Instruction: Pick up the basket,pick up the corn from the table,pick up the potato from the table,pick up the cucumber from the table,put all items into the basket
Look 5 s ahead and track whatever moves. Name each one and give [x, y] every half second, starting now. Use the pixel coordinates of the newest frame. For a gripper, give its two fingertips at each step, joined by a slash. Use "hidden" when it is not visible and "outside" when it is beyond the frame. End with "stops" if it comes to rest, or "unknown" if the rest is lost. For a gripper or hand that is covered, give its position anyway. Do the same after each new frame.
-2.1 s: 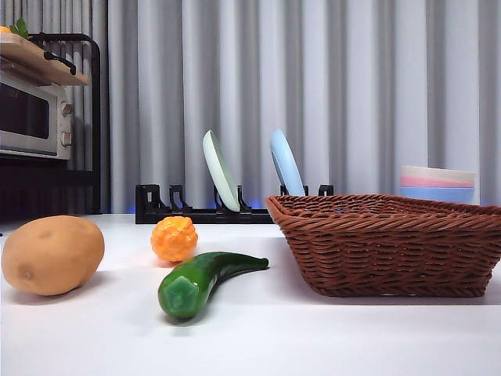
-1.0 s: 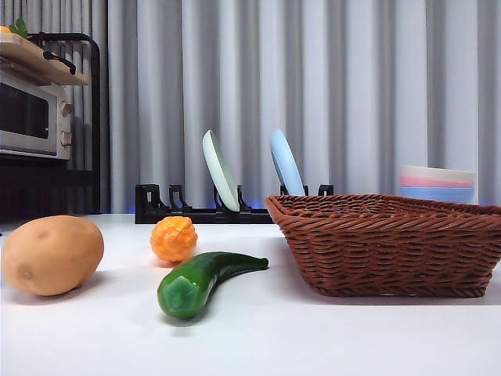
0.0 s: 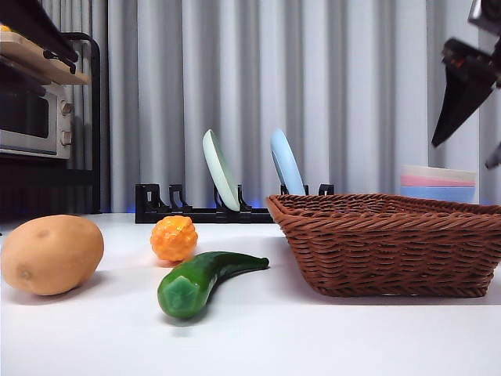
brown wicker basket: [393, 245] [393, 245] [395, 201] [400, 101] [391, 112] [377, 152] [304, 168] [281, 158] [304, 155] [332, 149] [339, 148]
orange-yellow toy corn: [174, 239] [174, 239] [174, 239] [174, 239] [168, 149] [161, 28] [217, 66] [264, 129] hidden hidden hidden
left gripper: [74, 61]/[78, 56] [76, 62]/[79, 58] [82, 90]/[101, 76] [129, 166]/[175, 146] outside outside [198, 69]/[240, 67] [209, 77]/[268, 60] [139, 85]/[216, 60] [44, 156]/[133, 146] [26, 236]/[127, 238]
right gripper: [434, 146]/[487, 166] [426, 206]/[469, 217] [427, 177]/[440, 181] [441, 71]/[450, 75] [428, 83]/[437, 87] [404, 125]/[413, 129] [343, 138]/[352, 141] [326, 127]/[335, 131] [346, 126]/[354, 130] [372, 124]/[380, 127] [378, 123]/[386, 127]

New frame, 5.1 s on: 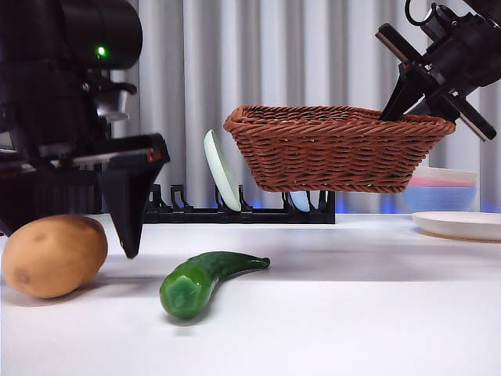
brown wicker basket: [339, 148] [337, 149] [306, 146] [289, 146] [290, 146] [330, 130] [342, 121] stops
orange-yellow toy corn: hidden hidden hidden hidden [250, 137] [293, 123] [306, 113] stops
tan potato: [55, 256] [96, 108] [187, 19] [260, 61] [308, 121] [346, 109] [357, 102] stops
green cucumber: [210, 282] [210, 282] [210, 282] [210, 282] [210, 282] [210, 282] [210, 282] [210, 282] [206, 283] [173, 206] [121, 60]
left gripper: [27, 252]/[131, 258] [72, 106]/[145, 114] [163, 22]/[225, 12] [202, 24]/[264, 6] [197, 16]/[262, 0] [131, 79]/[218, 55] [151, 155]/[243, 143] [168, 250]/[258, 253] [167, 280]/[226, 288] [135, 203]/[164, 211] [63, 59]/[92, 67]
right gripper: [378, 123]/[386, 127] [375, 123]/[383, 127] [347, 118]/[356, 122] [332, 115]/[341, 119] [332, 114]/[341, 118] [369, 104]/[377, 108] [380, 98]/[388, 101] stops

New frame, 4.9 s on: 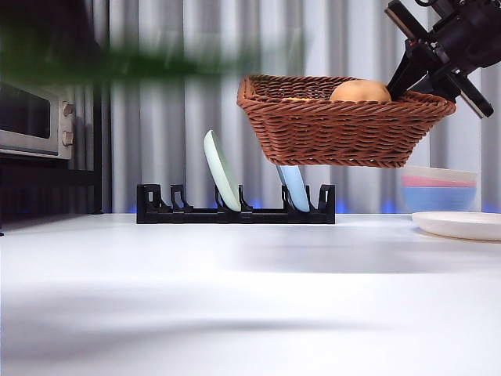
brown wicker basket: [346, 121] [339, 127] [285, 120] [255, 114] [263, 130] [258, 170] [232, 230] [227, 243] stops
orange-yellow toy corn: [309, 113] hidden hidden hidden hidden [229, 132] hidden hidden hidden hidden hidden
tan potato: [360, 102] [353, 106] [305, 98] [280, 93] [286, 103] [284, 141] [267, 202] [265, 217] stops
green cucumber: [121, 60] hidden hidden [235, 59] [214, 81] hidden hidden hidden hidden hidden hidden
left gripper: [63, 59]/[92, 67] outside outside [204, 54]/[231, 63] [171, 59]/[219, 60] [158, 41]/[233, 31] outside outside outside outside outside
right gripper: [384, 97]/[392, 101] [377, 100]/[385, 104] [329, 90]/[337, 94] [306, 84]/[316, 89] [311, 96]/[321, 100] [309, 133]/[325, 140] [293, 192]/[325, 206] [319, 112]/[365, 139] [383, 22]/[414, 40] outside outside

